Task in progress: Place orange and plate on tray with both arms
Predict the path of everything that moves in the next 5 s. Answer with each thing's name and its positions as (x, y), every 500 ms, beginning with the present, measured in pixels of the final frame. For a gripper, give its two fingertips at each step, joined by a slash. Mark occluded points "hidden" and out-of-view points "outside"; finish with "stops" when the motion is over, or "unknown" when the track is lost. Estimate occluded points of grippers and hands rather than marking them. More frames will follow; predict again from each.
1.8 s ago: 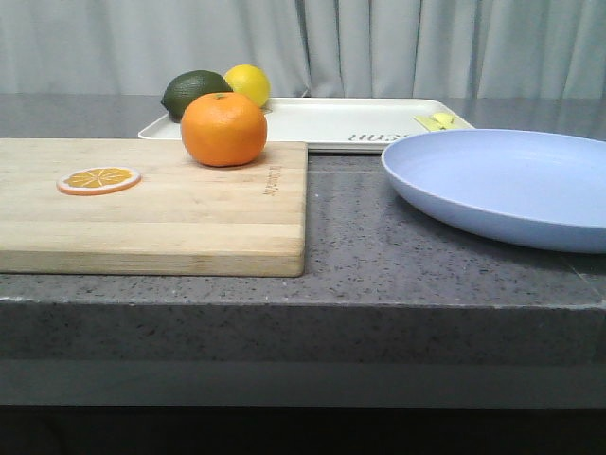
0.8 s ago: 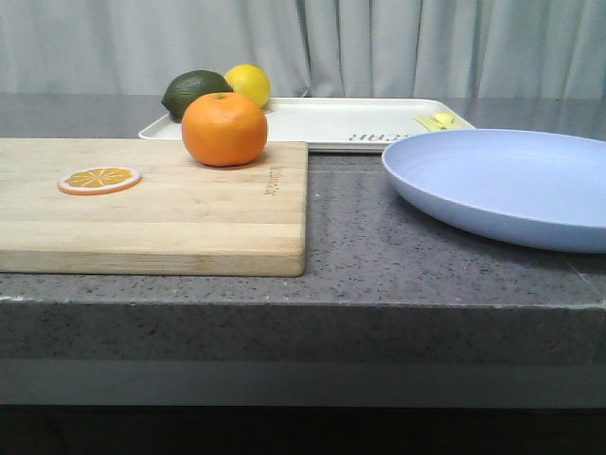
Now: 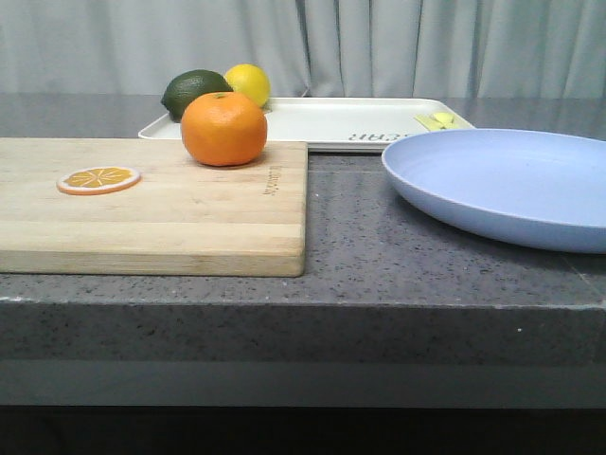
whole orange: (223, 129) (223, 129) (223, 129) (223, 129) (223, 129) (228, 121) (336, 98) (489, 121) (534, 159) stops
left gripper: outside outside outside (120, 21)/(226, 27) (186, 103)/(277, 119) (192, 120)/(284, 143) (296, 97)/(394, 121) (446, 115)/(554, 145) (481, 120)/(601, 148) (468, 83)/(597, 100) outside

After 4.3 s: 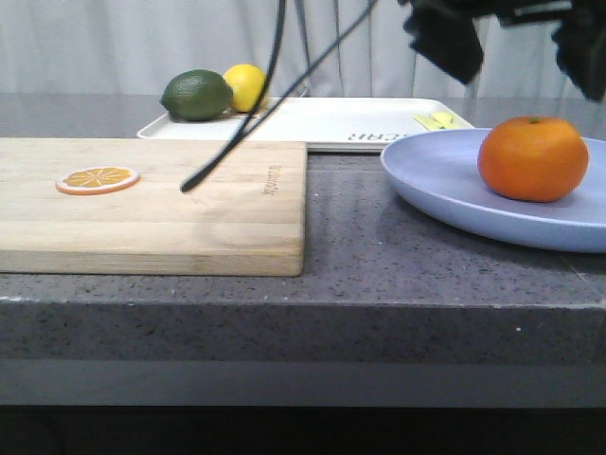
whole orange: (534, 159) (534, 159) (534, 159) (534, 159) (534, 159) (534, 159) (534, 159) (534, 159) (535, 158) (525, 148) (473, 110)
light blue plate: (526, 189) (526, 189) (526, 189) (526, 189) (526, 189) (526, 189) (526, 189) (526, 189) (527, 188) (520, 177) (474, 138)

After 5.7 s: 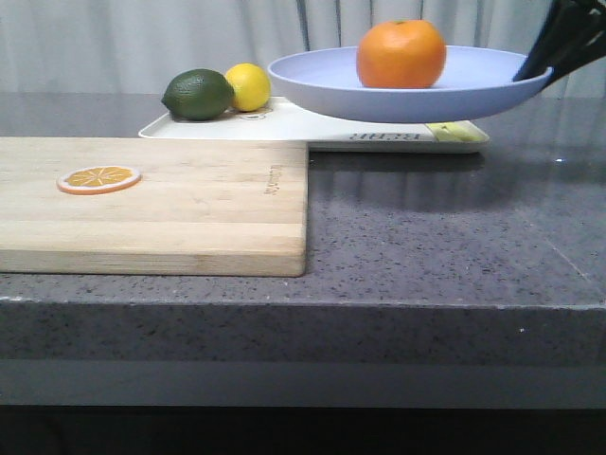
whole orange: (401, 57) (334, 67) (330, 96) stops
light blue plate: (410, 83) (336, 86) (330, 112) stops
right gripper: (513, 81)/(532, 95) (420, 85)/(427, 101) (411, 114)/(416, 129) (408, 114)/(414, 130) (397, 91)/(440, 118) outside outside outside outside outside outside

